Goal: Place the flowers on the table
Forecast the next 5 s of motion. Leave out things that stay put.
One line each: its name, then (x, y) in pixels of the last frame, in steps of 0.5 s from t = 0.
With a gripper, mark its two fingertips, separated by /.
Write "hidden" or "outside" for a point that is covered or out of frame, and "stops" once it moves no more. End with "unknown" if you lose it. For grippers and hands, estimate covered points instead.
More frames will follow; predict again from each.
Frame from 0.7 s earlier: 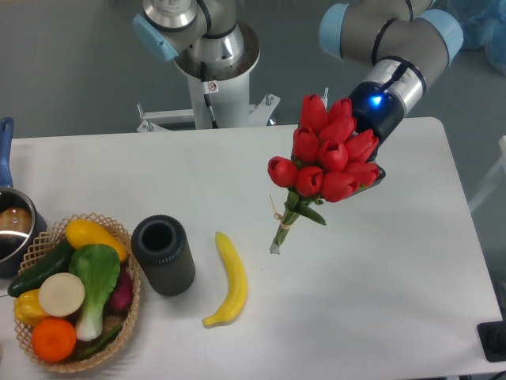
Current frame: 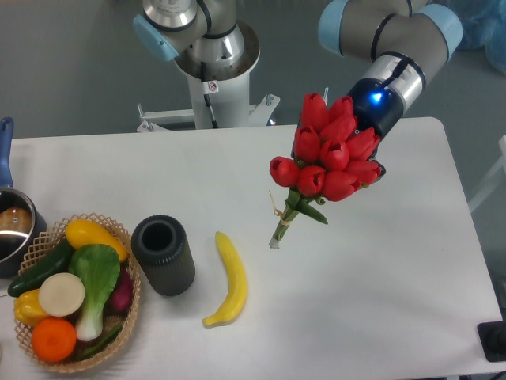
red tulip bouquet: (323, 162) (318, 172) (311, 185) (303, 207) (298, 221) (300, 220) (304, 220) (310, 221) (313, 224) (314, 228) (314, 233)
gripper: (309, 203)/(291, 190) (312, 209)/(294, 198) (308, 212)/(290, 204) (310, 218)/(293, 212) (309, 224)/(292, 218) (304, 218)/(287, 213) (309, 214)/(292, 209) (313, 215)/(297, 210) (317, 219)/(300, 215) (318, 223)/(301, 219) (321, 225)/(301, 219)

